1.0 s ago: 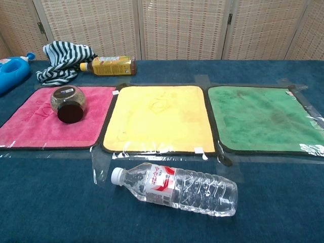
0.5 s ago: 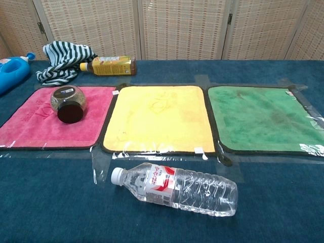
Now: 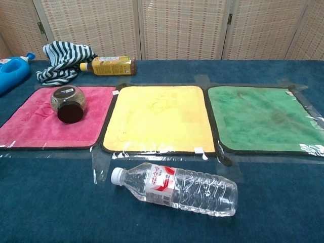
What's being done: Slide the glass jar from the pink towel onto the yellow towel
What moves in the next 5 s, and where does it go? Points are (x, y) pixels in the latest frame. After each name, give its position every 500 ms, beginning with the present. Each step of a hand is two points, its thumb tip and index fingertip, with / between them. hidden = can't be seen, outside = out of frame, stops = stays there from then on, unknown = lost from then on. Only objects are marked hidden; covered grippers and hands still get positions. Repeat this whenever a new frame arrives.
glass jar with black lid: (68, 104) (68, 104) (68, 104) (68, 104) (68, 104) (73, 104) (90, 107) (114, 112) (119, 113) (118, 113) (125, 112)
left robot hand: outside (1, 81)/(22, 42) (22, 86)/(46, 51) (26, 97)/(51, 62) (29, 95)/(53, 62) (49, 96)/(74, 66) (74, 99)/(100, 69) (103, 98)/(129, 66) (97, 90)/(124, 56) (90, 101)/(119, 68) (107, 108)/(137, 75)

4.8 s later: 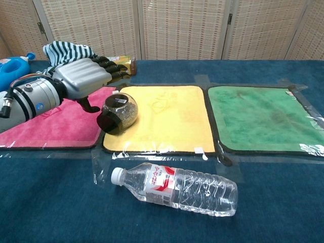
glass jar with black lid: (118, 113) (138, 111) (140, 111) (141, 111) (141, 111) (141, 111) (141, 111) (142, 110) (156, 105) (158, 106) (158, 107)
left robot hand: (100, 109)/(130, 77) (121, 106)/(150, 71) (109, 87)/(132, 48) (73, 70)/(90, 25) (40, 61)/(55, 12) (21, 55)/(33, 2) (8, 53)/(18, 0) outside (4, 54)/(11, 0) (4, 52)/(11, 0) outside
right robot hand: outside outside outside (323, 81)/(305, 42) (241, 100)/(196, 67) (167, 107)/(133, 96) (141, 116)/(119, 116) (138, 120)/(120, 121) (156, 113)/(137, 113) (166, 98)/(133, 83) (245, 59)/(208, 27)

